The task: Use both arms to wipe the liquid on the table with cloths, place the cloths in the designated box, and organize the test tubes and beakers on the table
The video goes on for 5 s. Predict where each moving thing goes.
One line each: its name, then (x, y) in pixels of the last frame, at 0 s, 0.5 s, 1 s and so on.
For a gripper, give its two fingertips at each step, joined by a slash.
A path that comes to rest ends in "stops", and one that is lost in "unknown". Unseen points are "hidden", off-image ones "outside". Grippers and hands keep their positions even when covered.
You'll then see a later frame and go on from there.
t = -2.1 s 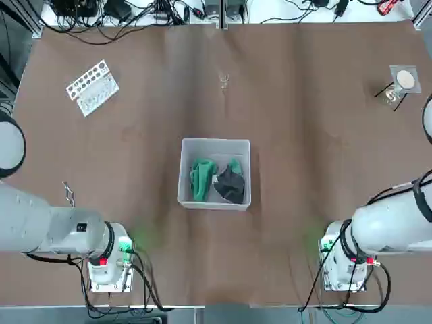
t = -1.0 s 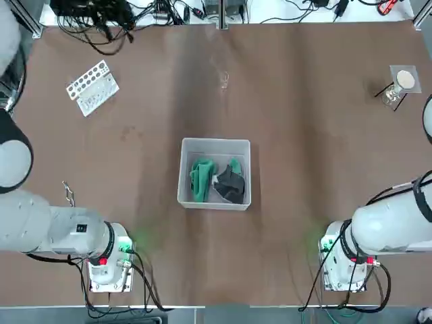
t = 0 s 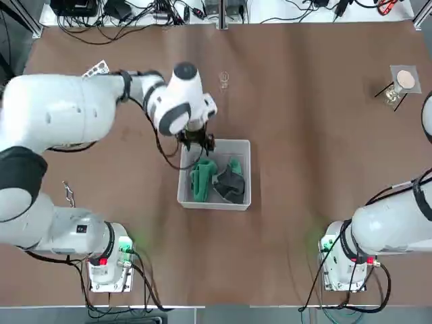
green cloth: (202, 178) (202, 178) (202, 179) (201, 175) (200, 163) (185, 134) (153, 110) (148, 124) (146, 132) (132, 136) (128, 138)
dark grey and green cloth: (230, 183) (230, 183) (230, 183) (230, 183) (230, 183) (230, 183) (230, 183) (230, 183) (230, 183) (230, 183) (233, 169)
left gripper: (188, 151)/(208, 155) (190, 171)/(210, 175) (195, 176)/(207, 178) (199, 169)/(203, 170) (197, 153)/(202, 155) (179, 124)/(184, 124) (144, 98)/(149, 97) (140, 114)/(145, 113) (138, 126)/(143, 125) (122, 133)/(126, 132) (121, 134)/(125, 134)
right gripper: outside outside (301, 33)/(323, 32) (274, 66)/(296, 65) (262, 95)/(283, 97) (245, 116)/(266, 118) (219, 152)/(239, 155) (220, 172)/(238, 174) (221, 179)/(238, 182) (225, 180)/(232, 182) (230, 163)/(234, 164)

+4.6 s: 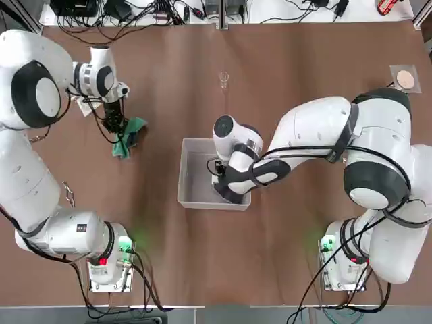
green cloth: (128, 136) (128, 139) (128, 141) (153, 130) (159, 131) (145, 135) (119, 138) (112, 139) (145, 128) (167, 116) (182, 122)
dark grey and green cloth: (230, 184) (234, 166) (237, 148) (276, 98) (312, 91) (328, 101) (334, 118) (343, 131) (348, 135) (334, 136) (328, 134)
left gripper: (117, 134)/(122, 133) (121, 135)/(126, 134) (125, 136)/(130, 135) (151, 124)/(156, 124) (153, 129)/(158, 128) (135, 135)/(140, 134) (107, 137)/(112, 137) (105, 135)/(110, 135) (142, 119)/(147, 119) (162, 106)/(167, 105) (174, 111)/(179, 110)
right gripper: (226, 180)/(231, 182) (230, 159)/(235, 160) (235, 137)/(239, 138) (273, 79)/(277, 80) (308, 73)/(313, 74) (324, 86)/(328, 87) (330, 103)/(334, 105) (340, 117)/(343, 119) (343, 123)/(346, 126) (325, 124)/(329, 127) (321, 122)/(324, 125)

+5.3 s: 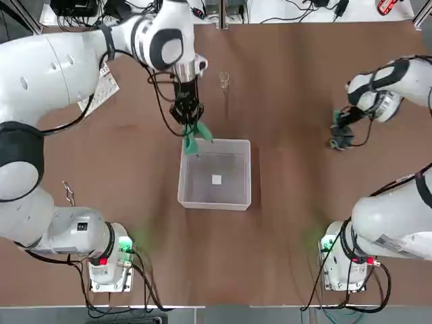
green cloth: (195, 138) (188, 163) (199, 178) stops
dark grey and green cloth: (341, 133) (360, 140) (345, 140) (322, 137) (327, 134) (348, 130) (348, 116) (331, 94) (306, 84) (268, 101) (227, 152)
left gripper: (187, 126)/(192, 126) (181, 152)/(186, 152) (181, 136)/(195, 135) (188, 97)/(201, 93) (196, 76)/(206, 70) (201, 65)/(210, 59) (204, 64)/(213, 58) (206, 66)/(215, 60) (208, 68)/(217, 62) (210, 68)/(216, 63) (212, 67)/(215, 64)
right gripper: (337, 121)/(340, 124) (356, 127)/(359, 131) (341, 126)/(343, 130) (318, 122)/(320, 126) (326, 119)/(328, 123) (349, 114)/(352, 118) (346, 100)/(349, 103) (329, 78)/(332, 82) (303, 65)/(307, 68) (265, 81)/(269, 82) (222, 133)/(227, 134)

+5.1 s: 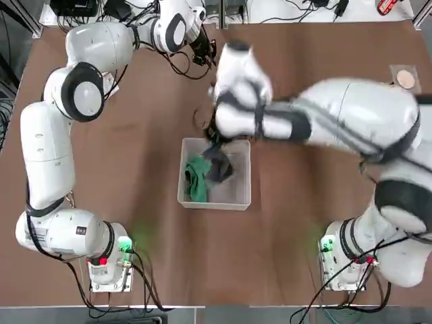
dark grey and green cloth: (219, 164) (220, 184) (223, 181) stops
clear glass test tube: (219, 73) (219, 73) (218, 69) (214, 60) (194, 50) (159, 43) (127, 48) (96, 57) (71, 65) (74, 70) (76, 74)
left gripper: (212, 67)/(215, 64) (212, 67)/(215, 64) (211, 63)/(215, 60) (207, 53)/(210, 50) (188, 43)/(191, 41) (153, 36)/(157, 34) (121, 41)/(124, 39) (89, 49)/(92, 47) (64, 56)/(67, 54) (66, 62)/(70, 60) (64, 58)/(71, 55)
right gripper: (213, 144)/(218, 146) (217, 167)/(222, 169) (215, 159)/(230, 162) (228, 125)/(248, 130) (265, 76)/(286, 77) (306, 54)/(324, 48) (296, 47)/(307, 47) (273, 45)/(275, 53) (253, 46)/(248, 61) (243, 60)/(241, 77) (237, 67)/(235, 85)

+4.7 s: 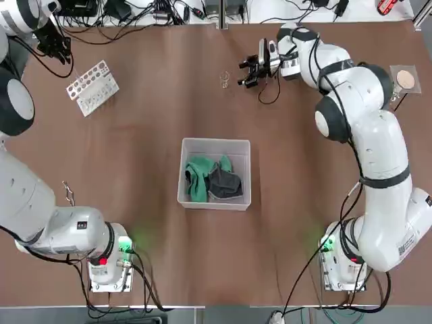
clear glass test tube: (75, 72) (77, 76) (79, 79) stops
small glass beaker: (224, 80) (224, 80) (224, 80) (224, 80) (224, 80) (224, 80) (225, 80) (228, 72) (241, 55) (266, 40) (298, 34)
left gripper: (67, 64)/(71, 62) (62, 54)/(72, 51) (58, 44)/(72, 39) (55, 32)/(72, 25) (49, 16)/(65, 10) outside outside outside outside outside outside
right gripper: (240, 65)/(238, 83) (235, 69)/(233, 87) (230, 72)/(229, 90) (226, 74)/(225, 93) (223, 74)/(222, 93) (220, 77)/(219, 90) (221, 77)/(219, 87) (224, 69)/(222, 78) (237, 52)/(235, 61) (262, 37)/(261, 47) (293, 31)/(293, 41)

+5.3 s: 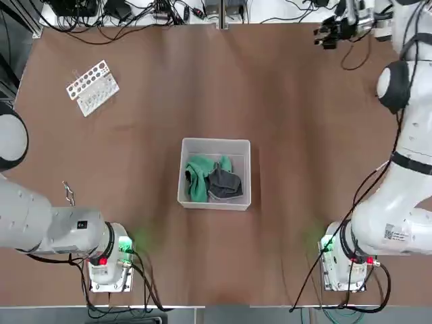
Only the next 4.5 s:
small glass beaker: (319, 34) (362, 36) (394, 51) (401, 65) (403, 76) (406, 77) (410, 78) stops
right gripper: (314, 32)/(315, 42) (356, 32)/(358, 43) (388, 47)/(388, 58) (396, 61)/(396, 72) (399, 73)/(398, 82) (402, 72)/(402, 85) (406, 71)/(405, 88) (408, 68)/(408, 87) (408, 54)/(410, 73) (407, 40)/(411, 58)

